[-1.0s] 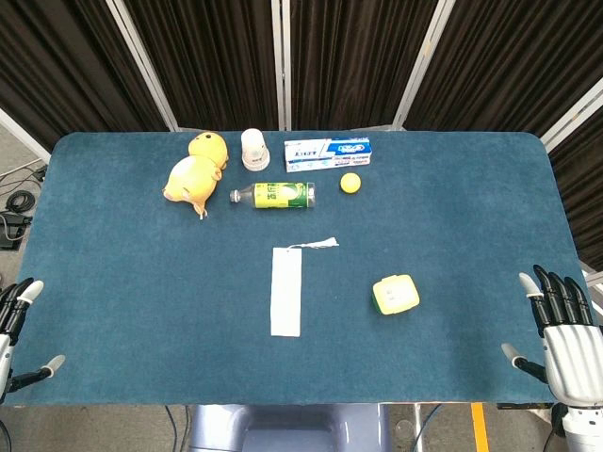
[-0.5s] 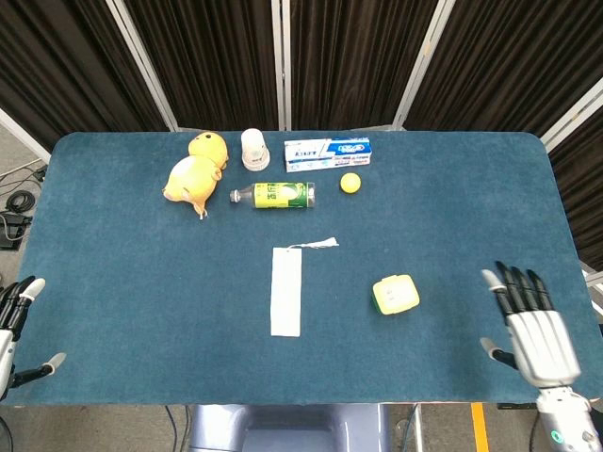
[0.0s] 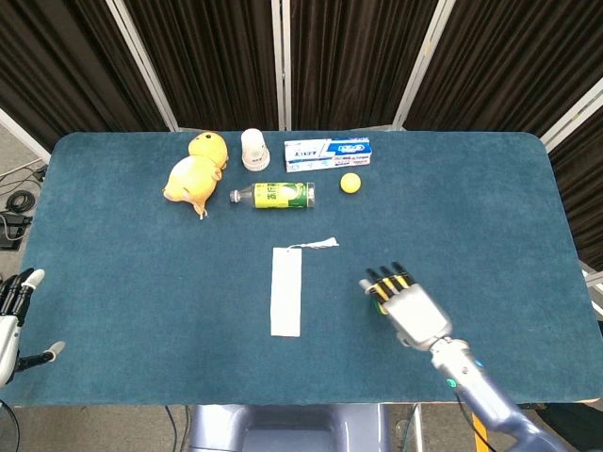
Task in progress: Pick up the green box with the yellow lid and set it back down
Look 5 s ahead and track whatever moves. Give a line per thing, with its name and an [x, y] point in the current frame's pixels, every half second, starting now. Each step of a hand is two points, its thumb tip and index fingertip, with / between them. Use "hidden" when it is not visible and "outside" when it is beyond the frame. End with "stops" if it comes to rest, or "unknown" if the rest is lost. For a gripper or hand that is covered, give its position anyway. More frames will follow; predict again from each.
green box with yellow lid: [395, 295] [395, 295] [399, 292] [391, 288] [356, 300] [355, 310] [386, 314] [386, 313] [386, 312] [383, 300] [380, 300]
left robot hand: [62, 344]/[41, 271] [67, 343]/[48, 271] [65, 342]/[46, 270] [67, 344]/[49, 271] [68, 344]/[50, 271] [67, 344]/[50, 271] [69, 346]/[53, 273] stops
right robot hand: [390, 326]/[362, 282] [375, 315]/[342, 285] [383, 311]/[356, 287] [379, 308]/[351, 282] [350, 318]/[332, 284] [349, 327]/[327, 289] [382, 332]/[351, 286] [391, 332]/[353, 302] [375, 331]/[334, 323] [378, 320]/[344, 312] [377, 318]/[354, 305]

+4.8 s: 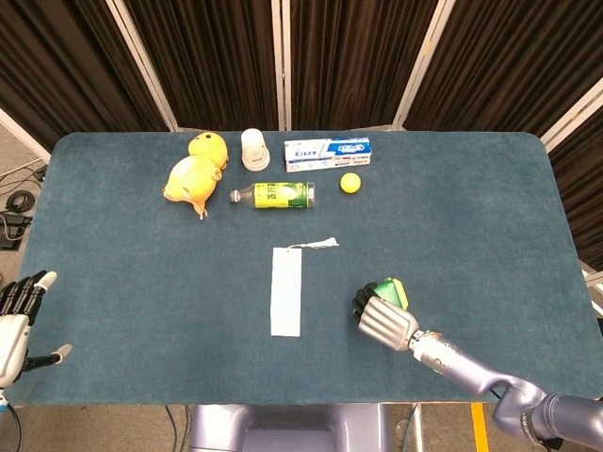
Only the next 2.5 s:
green box with yellow lid: [386, 299] [372, 302] [363, 308] [375, 320] [390, 325] [390, 325]
right robot hand: [383, 316]/[357, 309] [367, 320]/[349, 300] [358, 326]/[343, 296] [376, 341]/[352, 302] [418, 349]/[391, 298] [452, 343]/[438, 278]

